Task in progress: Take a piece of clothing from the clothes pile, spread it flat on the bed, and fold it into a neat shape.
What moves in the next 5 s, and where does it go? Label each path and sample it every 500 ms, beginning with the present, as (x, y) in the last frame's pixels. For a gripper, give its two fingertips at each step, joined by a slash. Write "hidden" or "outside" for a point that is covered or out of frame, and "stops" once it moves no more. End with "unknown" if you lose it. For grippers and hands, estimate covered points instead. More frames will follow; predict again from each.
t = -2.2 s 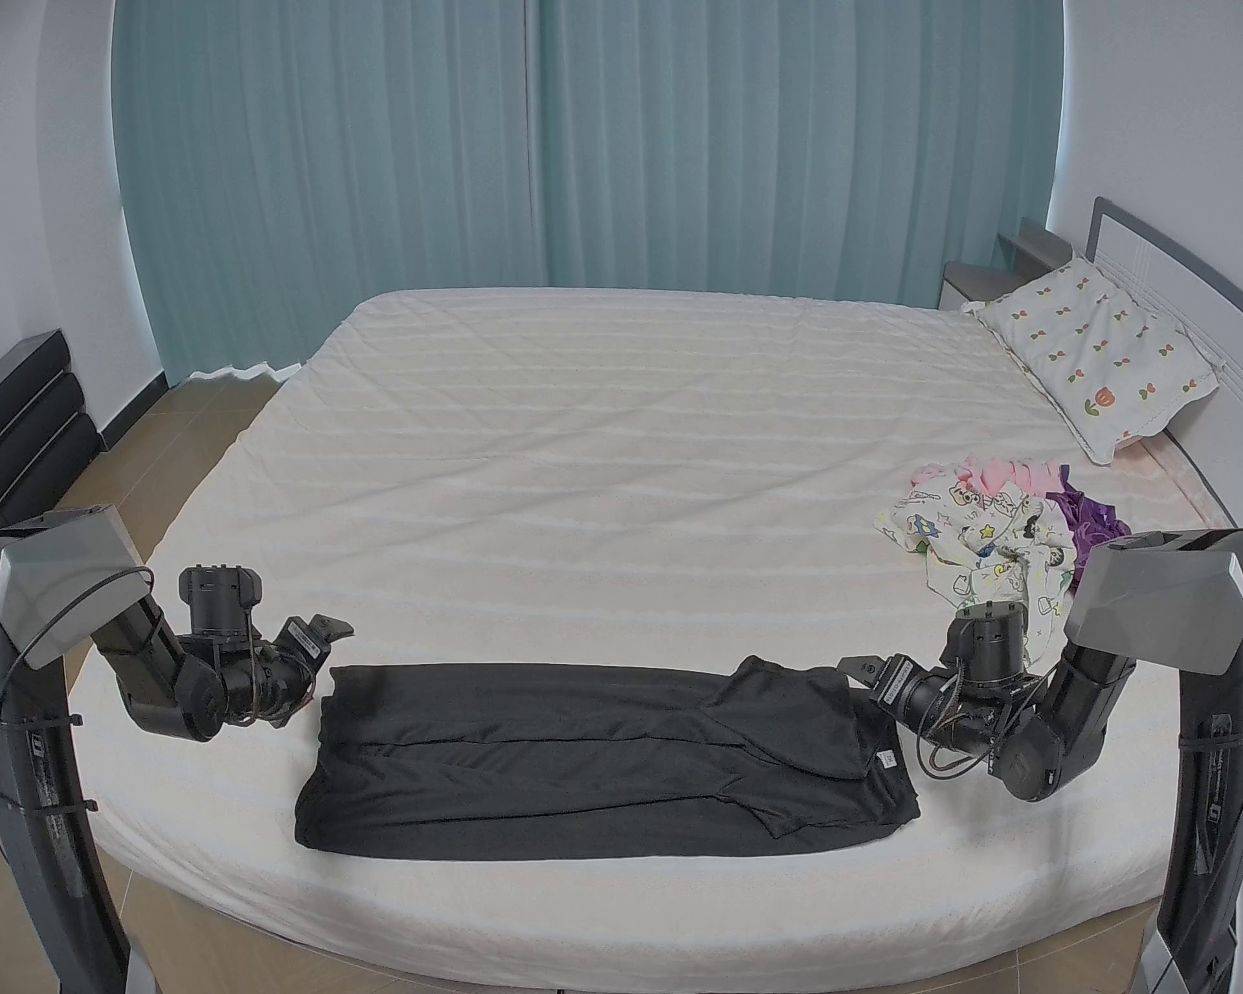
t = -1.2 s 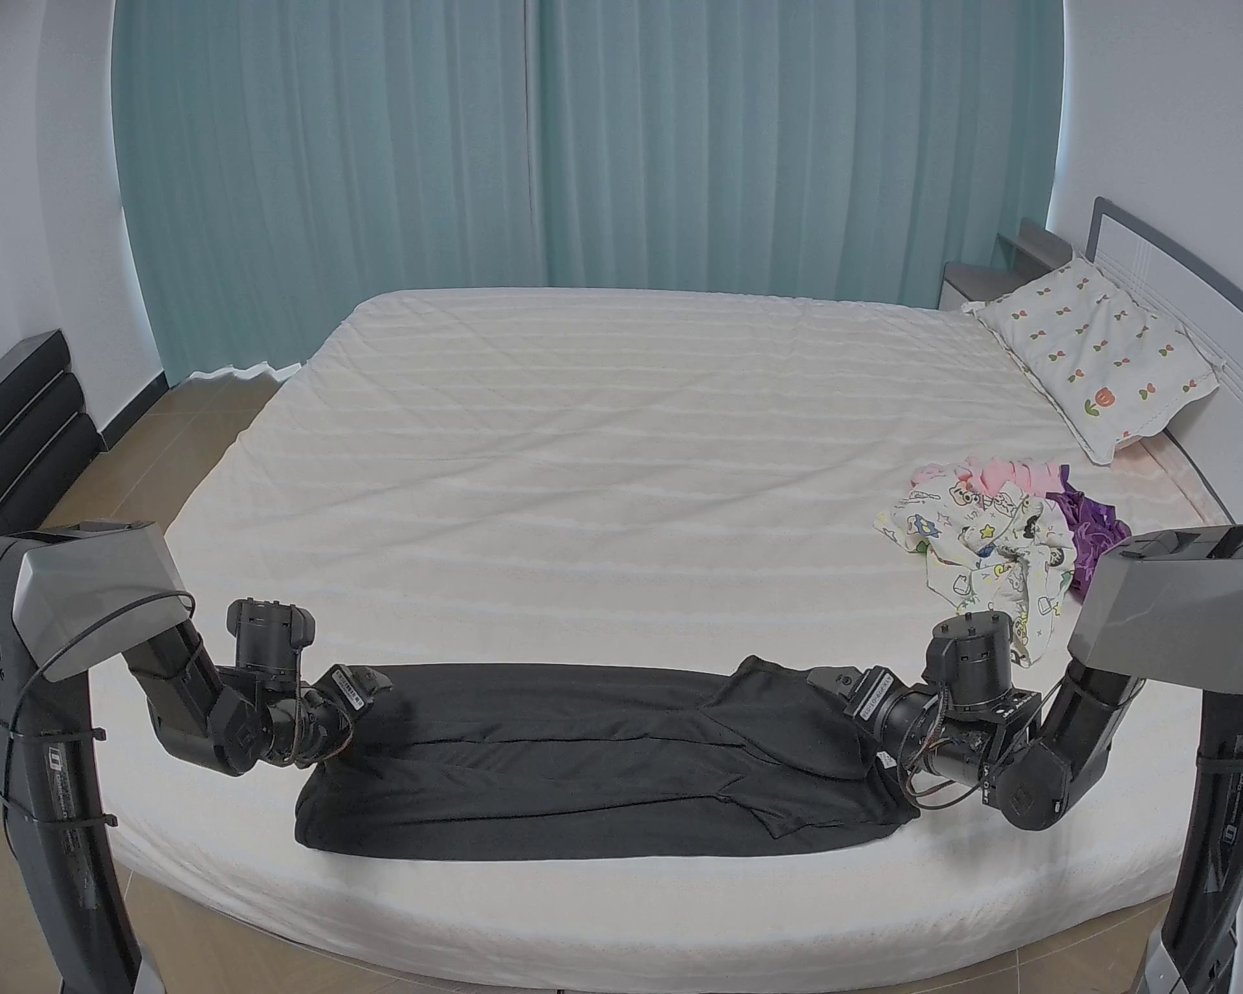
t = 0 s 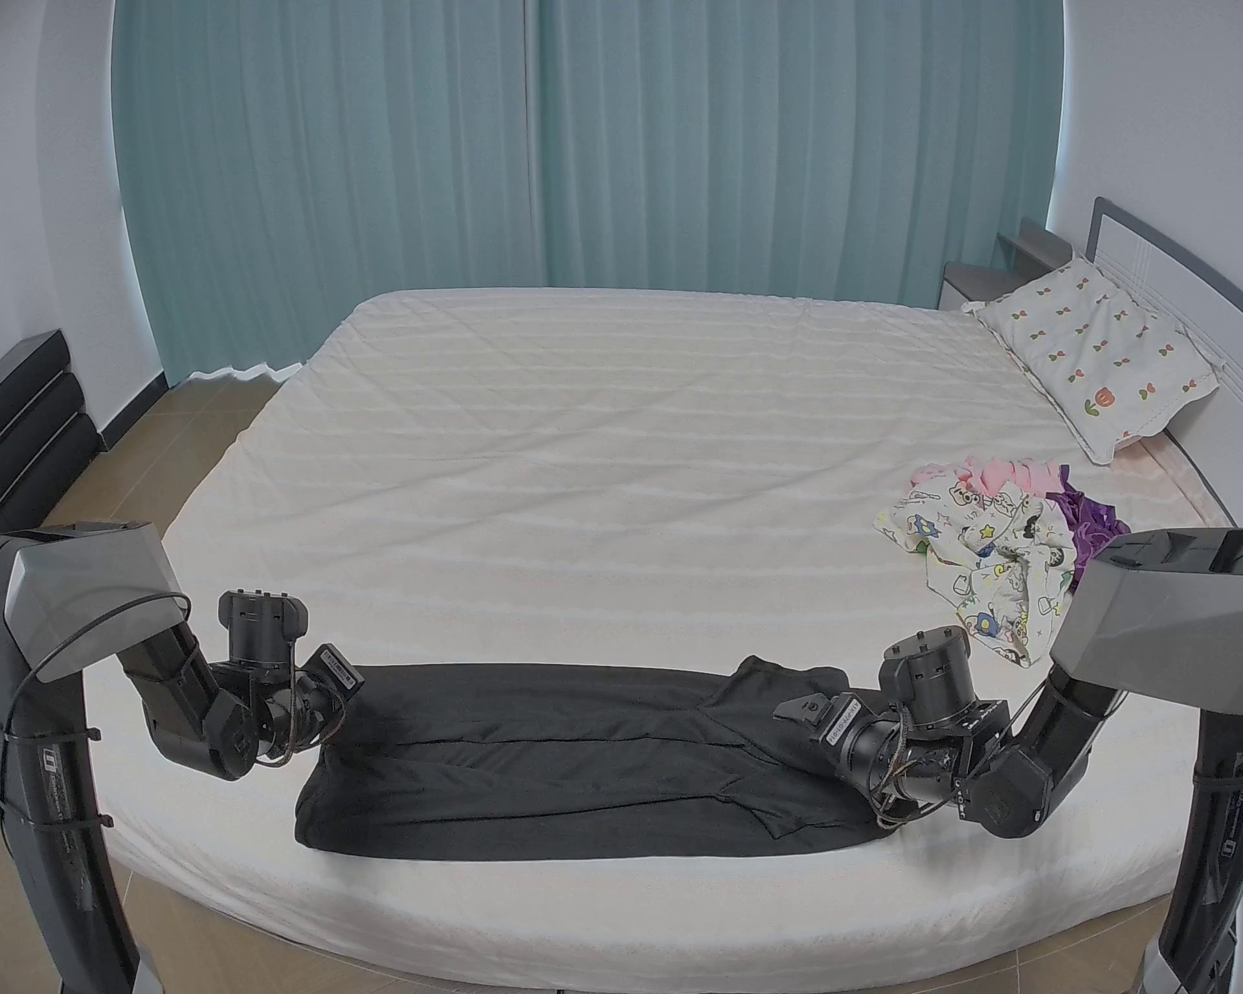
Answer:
robot's left gripper: (343, 689)/(346, 686) (338, 733)/(385, 686) (349, 731)/(405, 679) (353, 739)/(411, 689) (360, 730)/(390, 704) (366, 699)/(369, 696) (360, 694)/(363, 691) (359, 675)/(362, 672) (344, 634)/(347, 630) (342, 678)/(345, 675) (351, 720)/(354, 718)
robot's right gripper: (781, 710)/(838, 767) (776, 730)/(837, 784) (774, 735)/(835, 788) (774, 735)/(835, 788) (781, 734)/(841, 788) (784, 710)/(840, 769) (814, 739)/(825, 749) (837, 705)/(841, 708) (853, 602)/(856, 605) (868, 684)/(871, 686) (870, 716)/(873, 718)

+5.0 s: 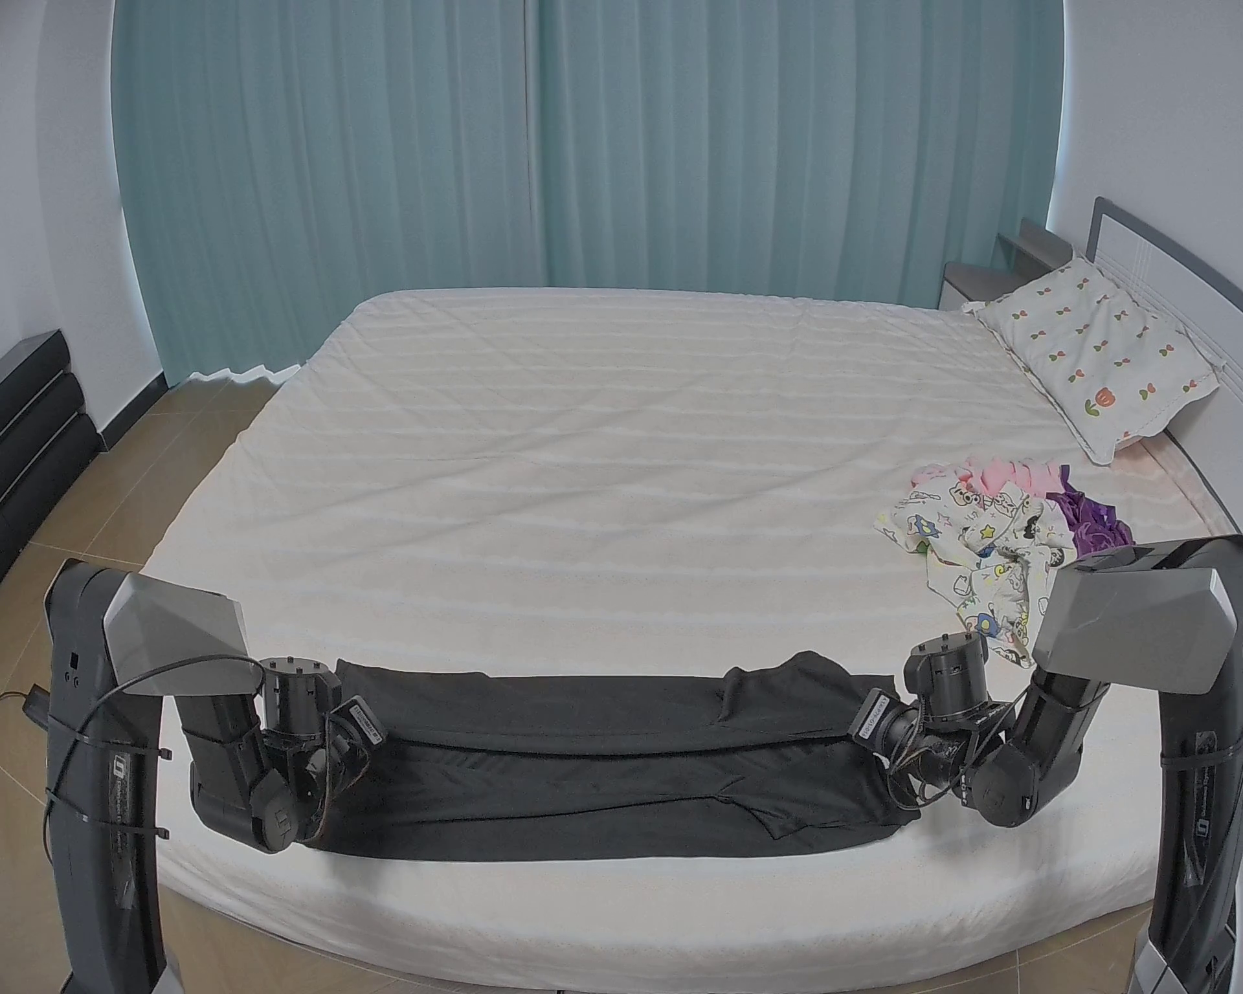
robot's left gripper: (351, 720)/(354, 718) (318, 759)/(383, 722) (290, 712)/(348, 665) (290, 697)/(340, 645) (284, 694)/(331, 641) (308, 678)/(359, 629) (330, 683)/(387, 649) (330, 680)/(333, 678) (318, 675)/(326, 670) (307, 687)/(358, 650) (316, 711)/(377, 710)
robot's right gripper: (870, 716)/(873, 718) (846, 700)/(909, 736) (825, 646)/(887, 689) (789, 651)/(844, 696) (825, 664)/(876, 714) (863, 658)/(902, 717) (862, 670)/(900, 729) stops

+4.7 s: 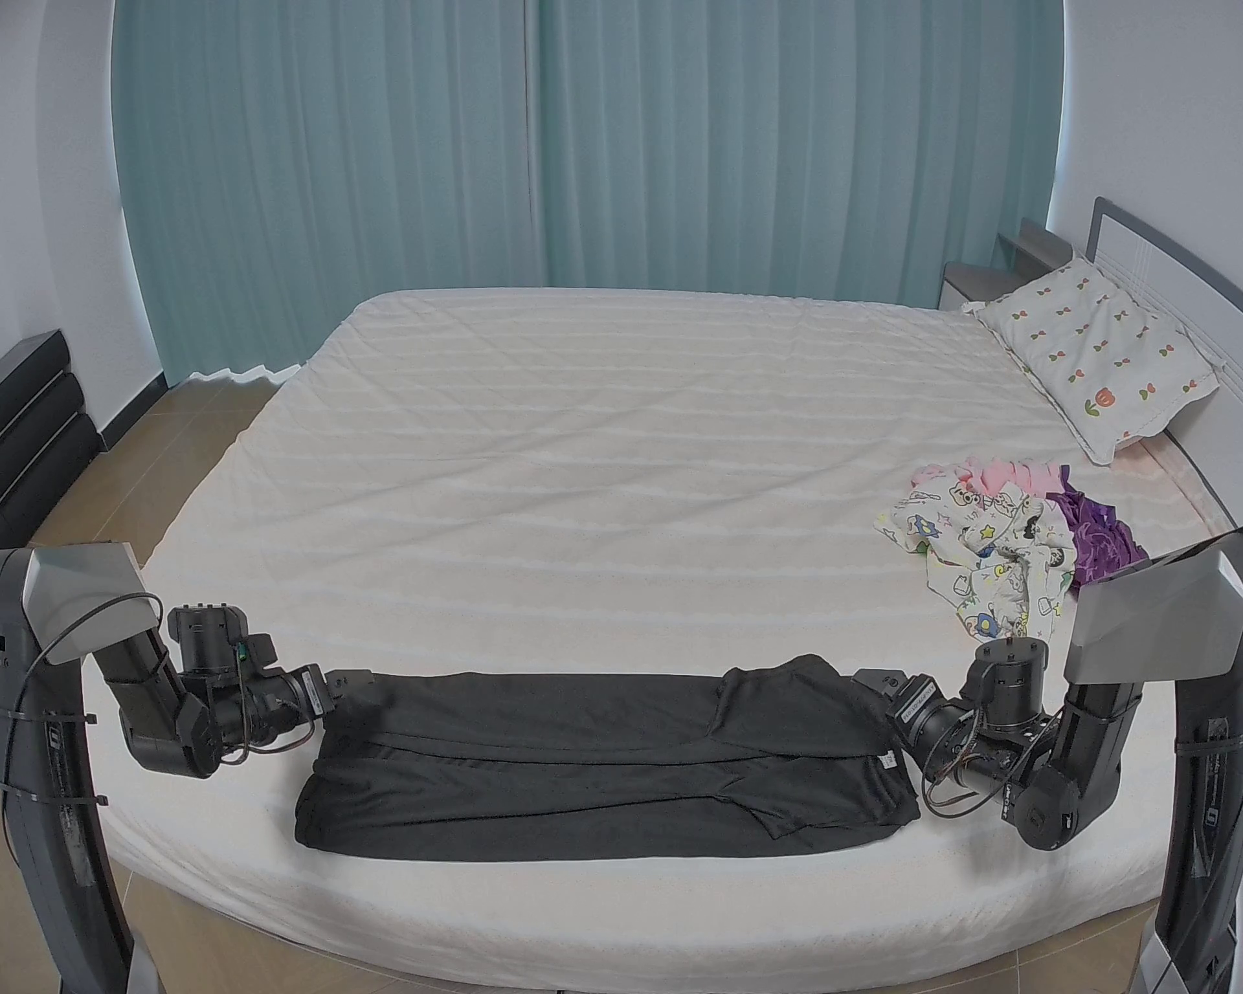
robot's left gripper: (312, 697)/(368, 675) (319, 710)/(375, 713) (341, 737)/(345, 737) (320, 737)/(323, 737) (304, 742)/(308, 742) (291, 751)/(326, 752) (294, 734)/(352, 723) (301, 742)/(363, 742) (320, 751)/(383, 752) (334, 754)/(399, 758) (324, 742)/(393, 748)

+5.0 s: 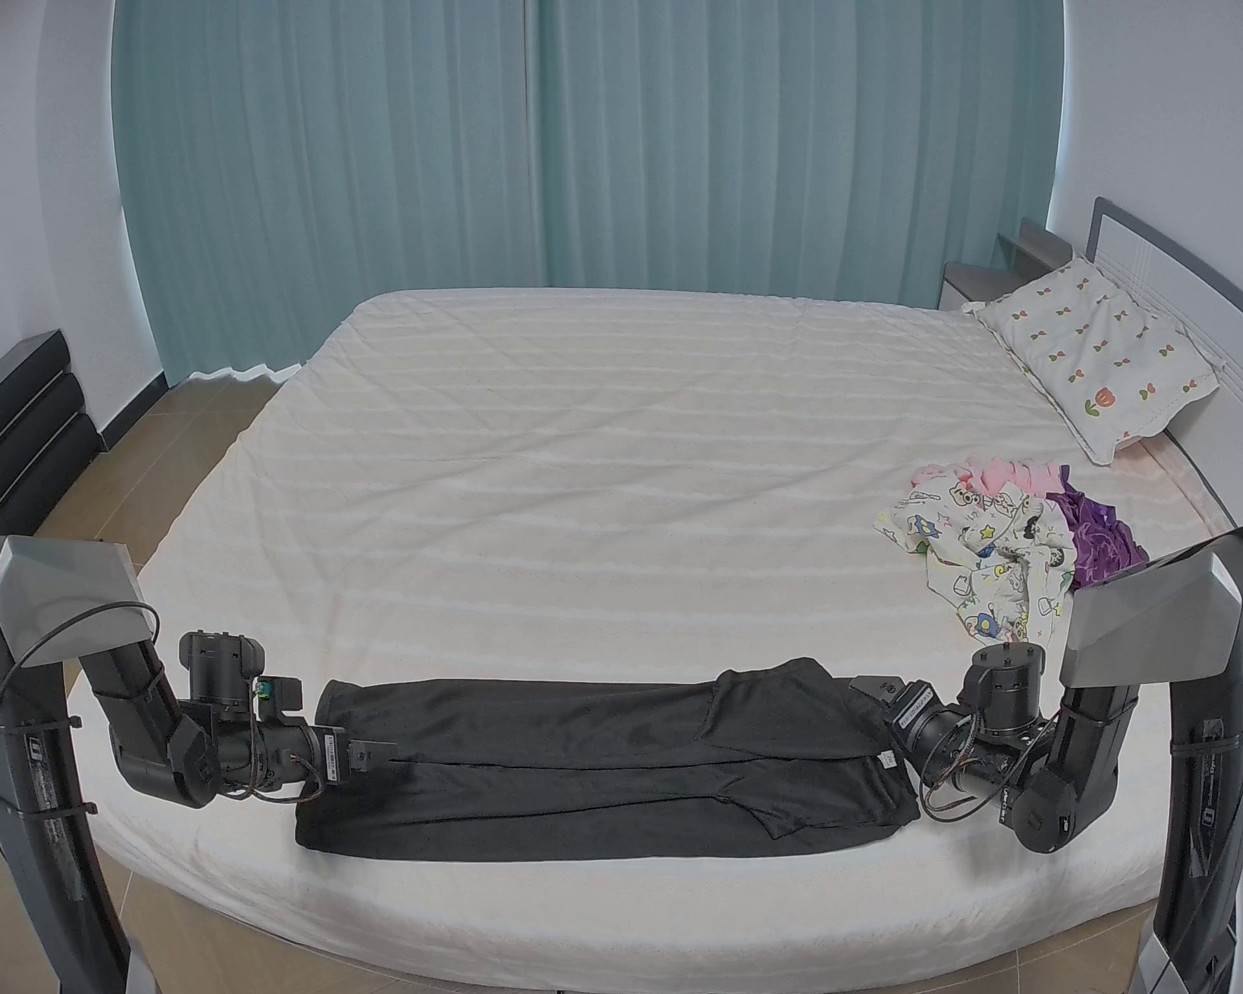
black shirt: (606, 767) (606, 767) (606, 767) (608, 767) (599, 768) (562, 766) (510, 766) (514, 769) (503, 769) (474, 769) (438, 773)
robot's left gripper: (324, 742)/(393, 748) (318, 742)/(387, 748) (327, 750)/(393, 754) (360, 757)/(365, 757) (324, 739)/(328, 739) (282, 724)/(285, 724) (221, 698)/(224, 697) (269, 708)/(273, 706) (322, 704)/(327, 703) (389, 699)/(394, 698) (459, 706)/(464, 704)

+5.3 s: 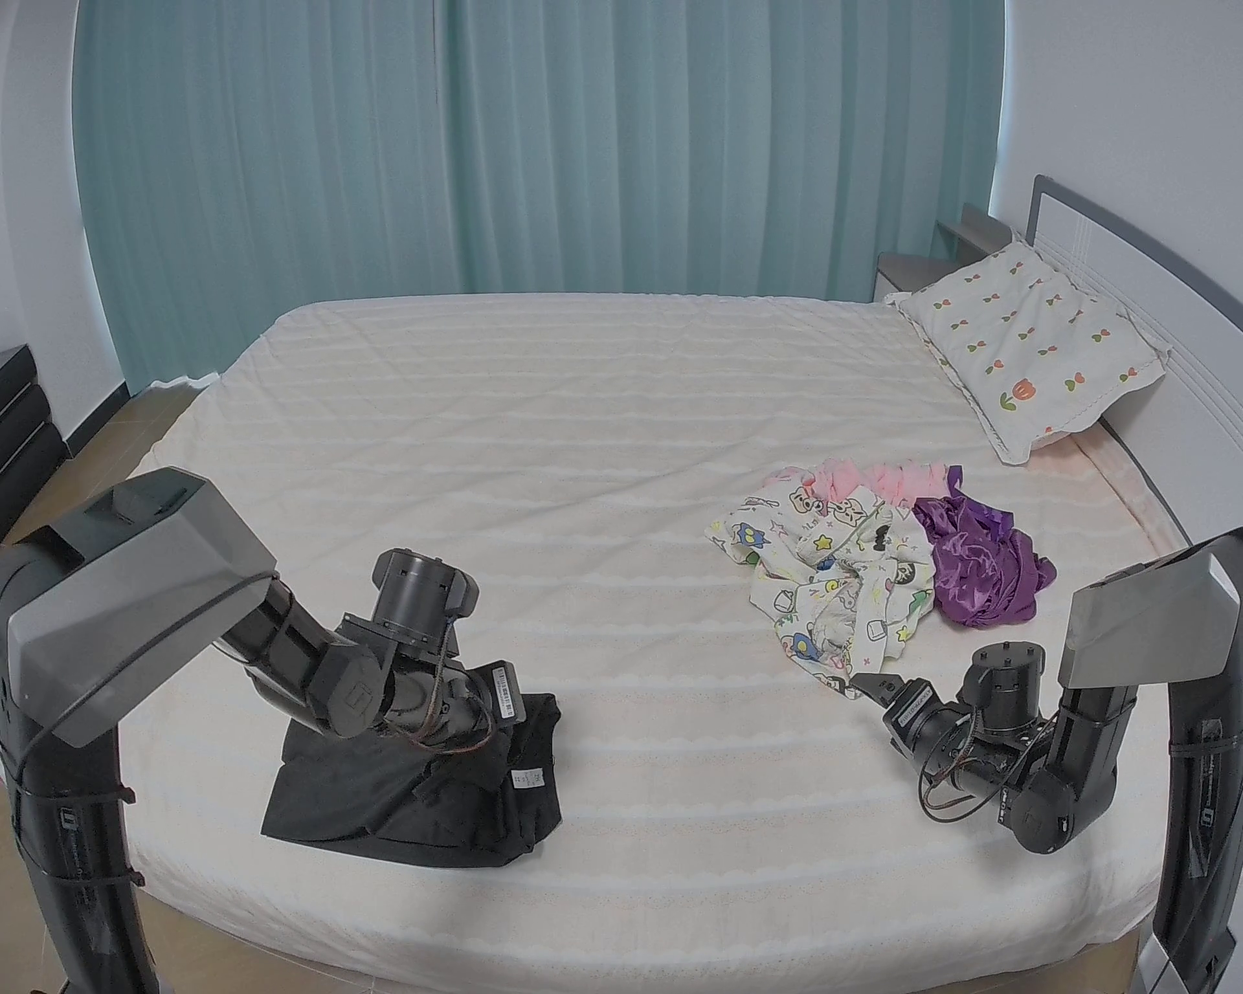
black shirt: (416, 775) (419, 775) (421, 764) (453, 757) (491, 752) (540, 748) (626, 750) (681, 753) stops
robot's left gripper: (500, 712)/(506, 710) (497, 728)/(579, 693) (477, 763)/(556, 714) (429, 792)/(493, 731) (384, 773)/(434, 704) (355, 755)/(399, 687) stops
robot's right gripper: (856, 679)/(895, 737) (855, 681)/(894, 739) (853, 683)/(892, 740) (847, 688)/(887, 745) (832, 689)/(876, 743) (775, 669)/(832, 717) (678, 624)/(748, 667) (642, 664)/(717, 698) (683, 678)/(757, 707) (753, 637)/(819, 670) (792, 620)/(853, 656)

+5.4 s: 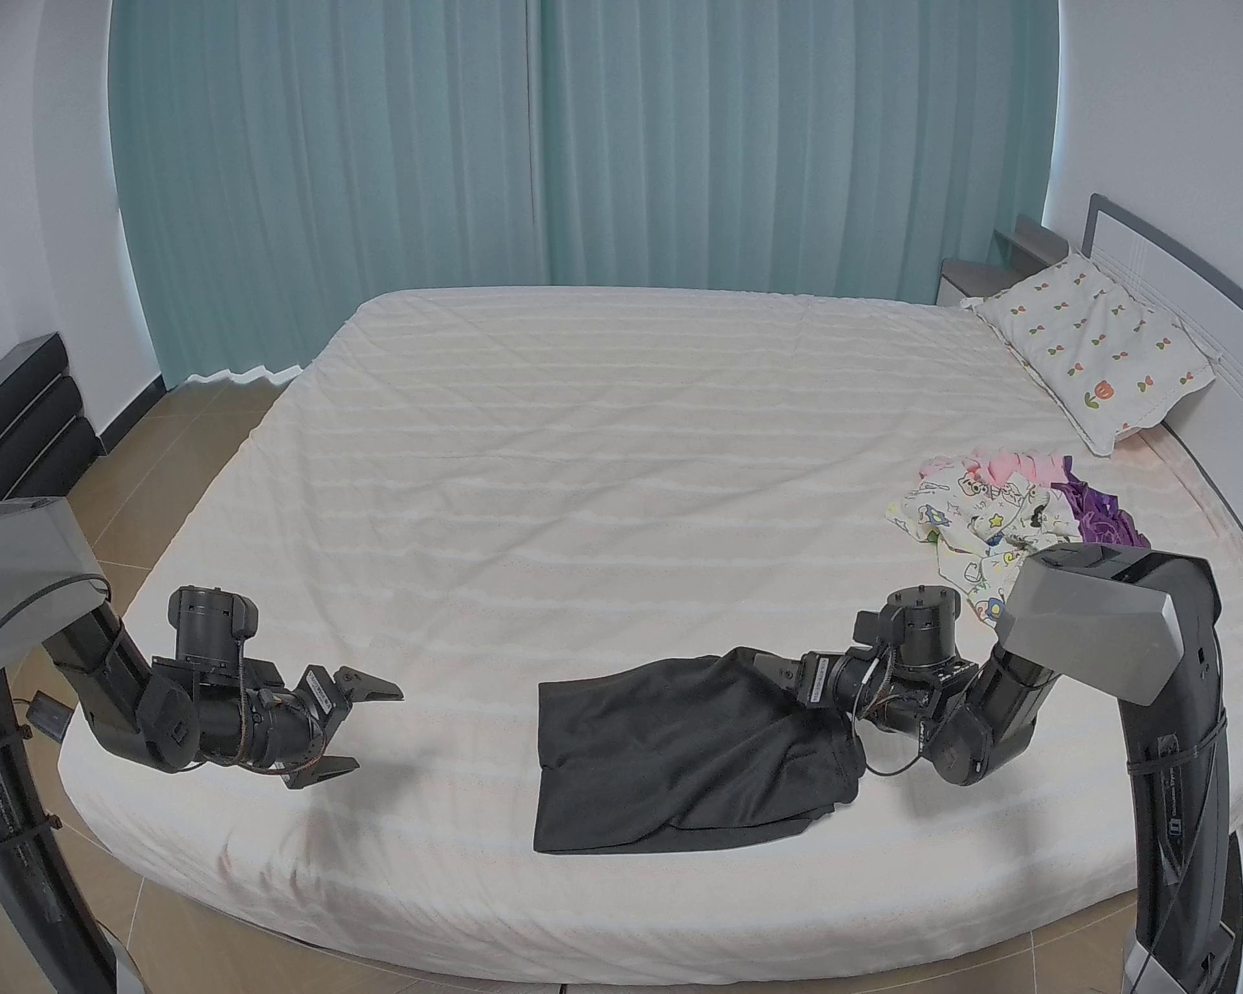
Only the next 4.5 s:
robot's right gripper: (763, 655)/(830, 659) (796, 675)/(805, 674) (822, 646)/(825, 646) (783, 667)/(844, 656) (800, 676)/(808, 674) (816, 652)/(819, 652) (825, 652)/(837, 657) (836, 648)/(889, 675) (797, 731)/(852, 748) (834, 768)/(838, 769)

